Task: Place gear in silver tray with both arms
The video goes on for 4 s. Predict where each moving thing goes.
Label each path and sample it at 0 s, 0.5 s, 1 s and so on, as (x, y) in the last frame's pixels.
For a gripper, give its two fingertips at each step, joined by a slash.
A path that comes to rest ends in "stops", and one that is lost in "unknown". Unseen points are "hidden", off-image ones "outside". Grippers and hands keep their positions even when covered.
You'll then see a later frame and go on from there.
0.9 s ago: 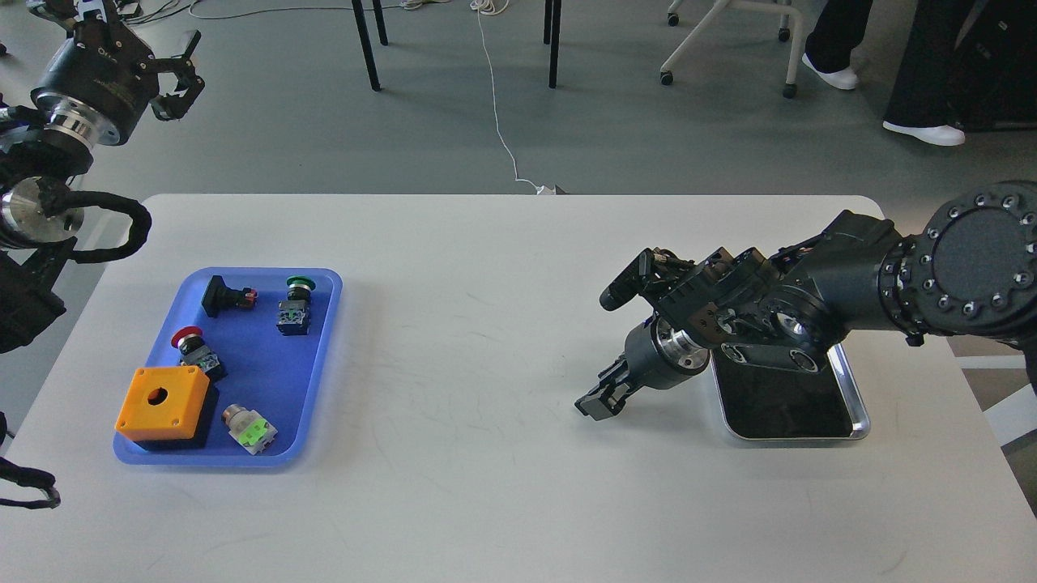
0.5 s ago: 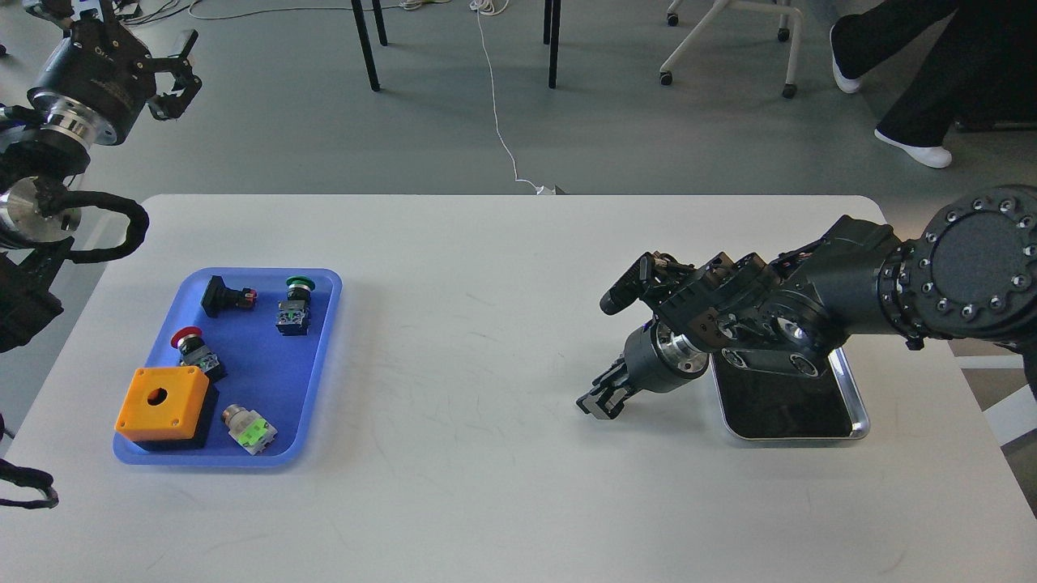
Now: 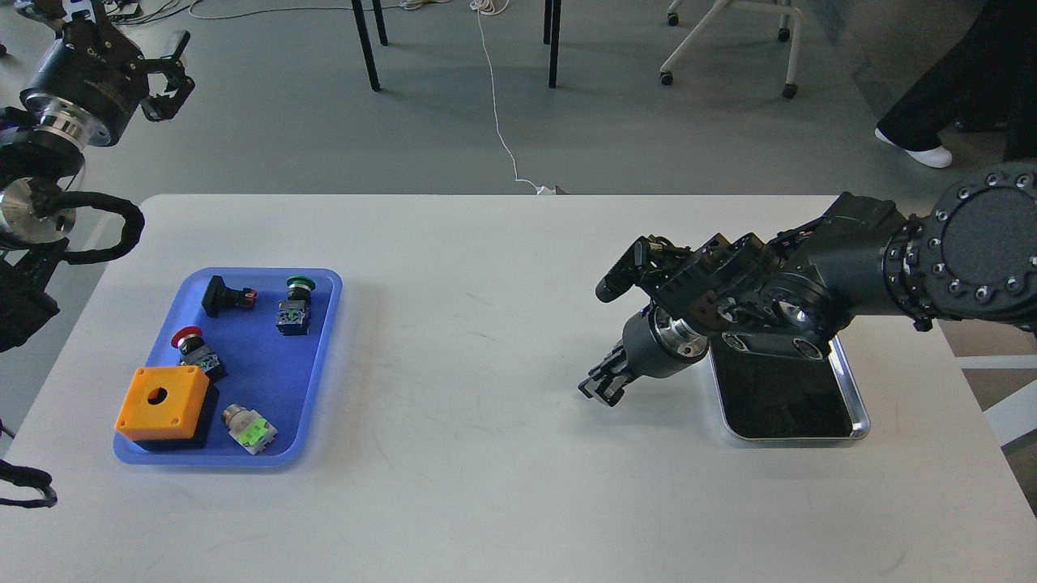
small black gear: (595, 395) (672, 335) (796, 383) (794, 389) stops
robot's left gripper: outside/(176, 33) outside/(167, 30) outside/(173, 29) outside/(176, 30) outside/(175, 12) outside/(230, 26) outside/(270, 14) outside/(257, 10) outside/(267, 42)
robot's right gripper: (589, 392)/(595, 385) (659, 332)/(665, 324) (791, 383)/(798, 373) (770, 406)/(799, 367) (693, 198)/(741, 177) outside outside outside outside

